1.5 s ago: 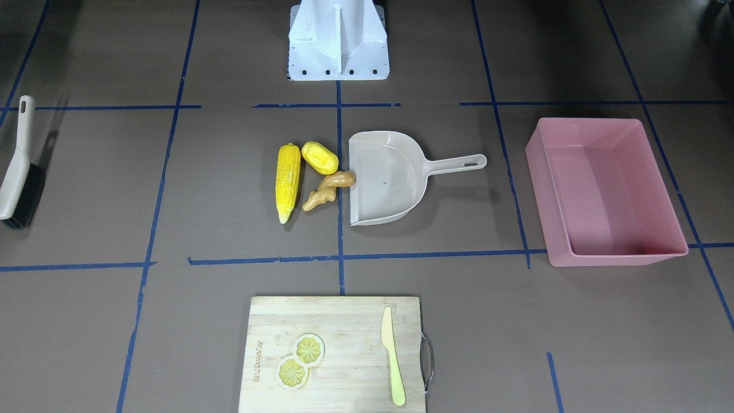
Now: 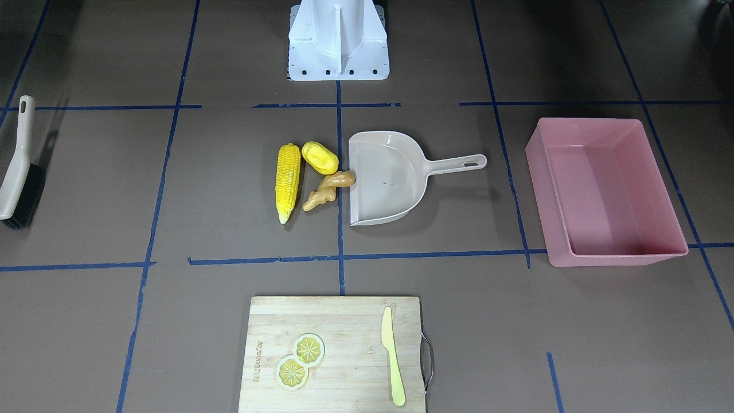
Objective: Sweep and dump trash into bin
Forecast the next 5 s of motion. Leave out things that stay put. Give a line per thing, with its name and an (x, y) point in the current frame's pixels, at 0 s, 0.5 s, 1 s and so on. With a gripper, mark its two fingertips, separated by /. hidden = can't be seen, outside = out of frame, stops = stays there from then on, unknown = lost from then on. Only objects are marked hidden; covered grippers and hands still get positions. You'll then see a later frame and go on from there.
robot's left gripper: outside outside outside/(716, 145) (703, 149)/(653, 128) (629, 160)/(585, 131) (597, 164)/(557, 129) (580, 166)/(548, 126) (575, 165)/(545, 126) stops
robot's right gripper: outside outside outside outside outside outside (16, 137)/outside (36, 146)/outside (52, 145)/(15, 143) (46, 136)/(10, 133) (47, 137)/(17, 134)

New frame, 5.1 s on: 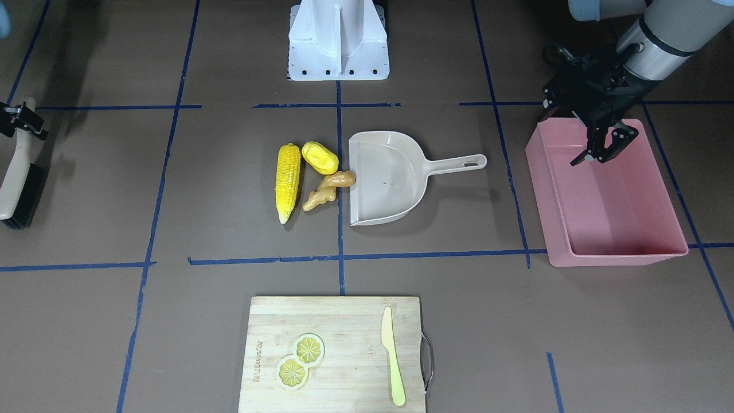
white hand brush with black bristles: (21, 177) (19, 177) (17, 177) (18, 176) (27, 177) (44, 180) (57, 181) (63, 181) (67, 181) (70, 181) (73, 181)
robot's left gripper: (573, 163)/(542, 123) (572, 163)/(542, 123) (571, 165)/(541, 125) (541, 162)/(517, 122) (495, 155)/(482, 115) (461, 174)/(453, 137) (458, 189)/(450, 154) (453, 186)/(446, 151) (457, 186)/(450, 151) (464, 186)/(459, 163) (471, 186)/(469, 174)
robot's right gripper: (48, 137)/(18, 135) (48, 138)/(26, 137) (44, 138)/(33, 138) (48, 136)/(37, 136) (57, 137)/(46, 137) (75, 134)/(63, 135) (89, 140)/(77, 140) (93, 139)/(81, 139) (101, 138)/(89, 138) stops

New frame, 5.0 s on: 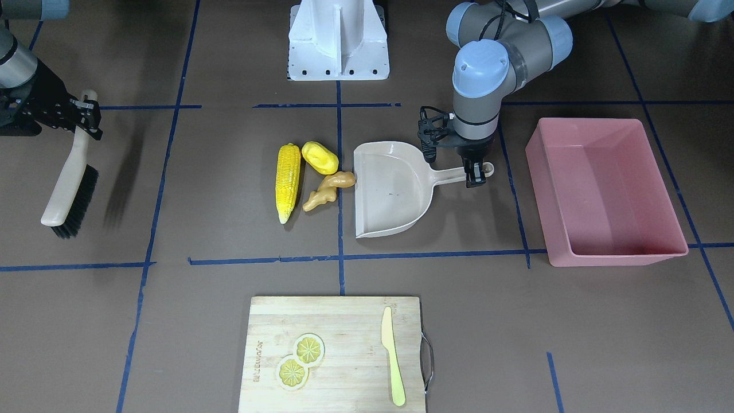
white hand brush with black bristles: (72, 181) (107, 178) (142, 176) (179, 171) (213, 165) (222, 161) (239, 159) (258, 158) (277, 157) (301, 153) (321, 150)
beige dustpan: (400, 186) (397, 177) (393, 168) (391, 164) (390, 165) (391, 170) stops
yellow corn cob: (288, 181) (288, 181) (288, 181) (288, 181) (288, 181) (288, 181) (290, 181) (293, 181) (296, 180) (319, 178) (339, 176)
yellow toy potato: (320, 157) (320, 157) (320, 157) (320, 157) (320, 157) (320, 157) (321, 157) (321, 157) (322, 157) (344, 153) (362, 151)
tan ginger root: (328, 189) (328, 189) (328, 189) (328, 189) (327, 189) (327, 189) (328, 190) (329, 190) (330, 190) (348, 194) (363, 196)
robot's left gripper: (471, 186)/(469, 174) (473, 180)/(471, 168) (464, 166)/(462, 154) (462, 163)/(460, 151) (460, 166)/(458, 154) (462, 171)/(460, 159) stops
robot's right gripper: (104, 138)/(92, 137) (131, 135)/(119, 135) (164, 133)/(153, 132) (211, 128)/(200, 128) (235, 121)/(224, 120) (240, 118)/(229, 118) (248, 114)/(237, 114) (263, 116)/(252, 116) (283, 115)/(272, 115) (304, 112)/(294, 112) (324, 112)/(314, 113)

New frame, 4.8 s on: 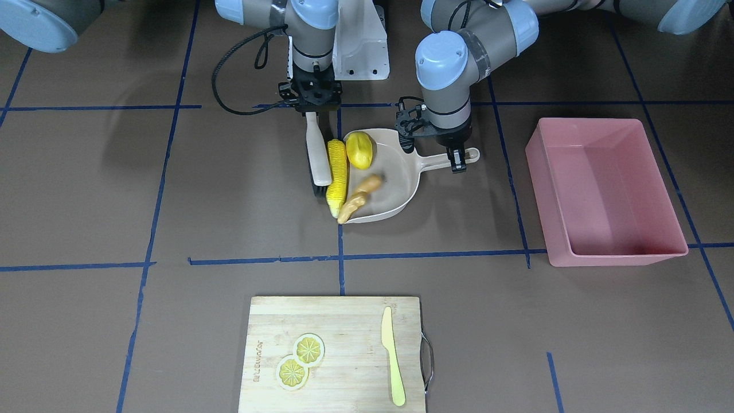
white hand brush with black bristles: (318, 150) (329, 150) (340, 150) (350, 150) (343, 149) (337, 148) (337, 147) (324, 147) (309, 147) (280, 154) (244, 164)
yellow corn cob: (336, 177) (346, 176) (356, 174) (367, 173) (362, 172) (358, 170) (358, 169) (358, 170) (358, 172) (356, 174) (354, 176)
yellow toy potato: (359, 150) (368, 152) (376, 153) (385, 155) (384, 159) (383, 160) (381, 154) stops
tan ginger root: (360, 196) (371, 194) (381, 192) (392, 191) (392, 190) (389, 189) (382, 189) stops
robot's left gripper: (459, 171)/(457, 159) (458, 171)/(455, 159) (458, 171)/(455, 159) (457, 171)/(454, 159) (457, 171)/(454, 159) (456, 171)/(453, 160) (448, 179)/(447, 167) stops
robot's right gripper: (318, 111)/(307, 111) (332, 116)/(322, 117) (341, 113)/(331, 115) (351, 113)/(341, 114) (343, 111)/(332, 113) (334, 110)/(323, 112) (337, 109)/(326, 111) (335, 106)/(324, 108) (320, 102)/(308, 103) (288, 116)/(276, 118) (253, 127)/(239, 128)

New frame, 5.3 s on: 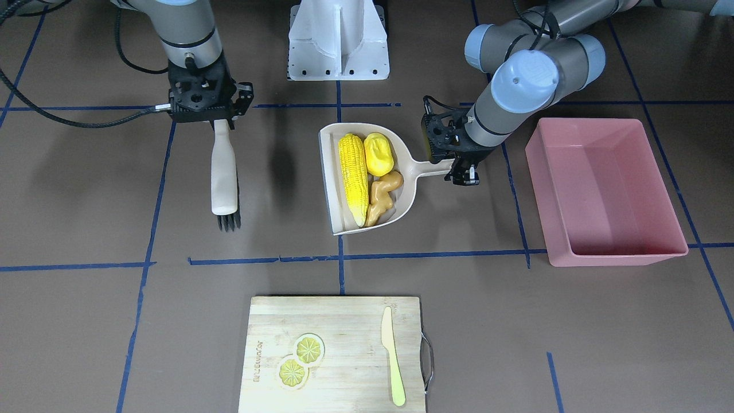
white hand brush with black bristles: (225, 170) (187, 172) (148, 174) (100, 177) (77, 176) (55, 176) (48, 177) (45, 177) stops
beige dustpan: (375, 176) (419, 165) (467, 156) (584, 149) (636, 146) (685, 142) (717, 146) (718, 152) (716, 157) (722, 150) (731, 138)
yellow corn cob: (353, 178) (398, 168) (448, 158) (571, 153) (625, 148) (676, 144) (710, 156) (703, 160) (691, 164) (633, 169) (558, 174)
yellow toy potato: (378, 154) (419, 138) (464, 123) (573, 114) (622, 111) (667, 108) (705, 122) (705, 128) (700, 134) (662, 149) (612, 169)
tan ginger root: (383, 195) (432, 185) (485, 175) (606, 163) (660, 158) (710, 154) hidden hidden (733, 168) (672, 184) (587, 208)
robot's left gripper: (448, 179)/(445, 165) (464, 161)/(459, 146) (553, 137)/(544, 122) (641, 117)/(628, 104) (701, 103)/(685, 92) outside/(718, 83) outside outside outside outside outside
robot's right gripper: (235, 126)/(221, 128) (204, 129)/(190, 130) (161, 133)/(146, 133) (122, 136)/(109, 137) (86, 132)/(73, 133) (75, 134)/(62, 135) (70, 135)/(57, 136) stops

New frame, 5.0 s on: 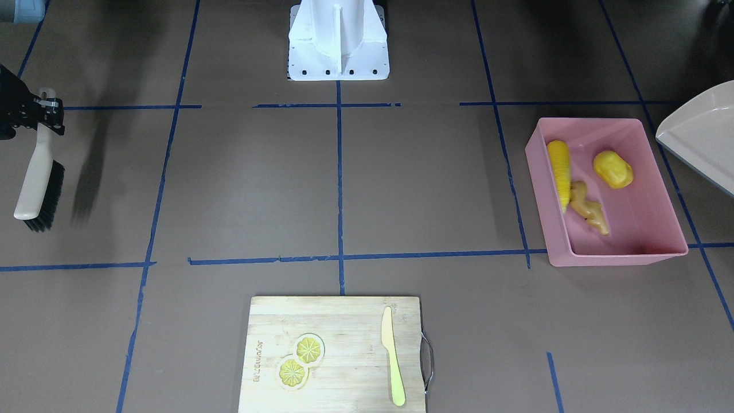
white hand brush with black bristles: (40, 178) (40, 181) (41, 182) (42, 182) (44, 182) (55, 177) stops
beige dustpan: (732, 138) (703, 134) (678, 130) (657, 125) (637, 121) (636, 123) (601, 126) (562, 129) (505, 144) (439, 162) (420, 170)
robot's left gripper: outside outside outside outside/(723, 70) outside/(719, 72) (733, 83)/(718, 73) (719, 87)/(703, 77) (635, 110)/(623, 98) (544, 147)/(539, 133) (514, 163)/(510, 150) (488, 175)/(485, 163)
robot's right gripper: (66, 132)/(53, 133) (64, 134)/(52, 135) (68, 138)/(57, 139) (67, 139)/(56, 139) (67, 140)/(56, 140) (70, 141)/(52, 142) (75, 141)/(35, 144) (36, 159)/outside (0, 168)/outside outside outside

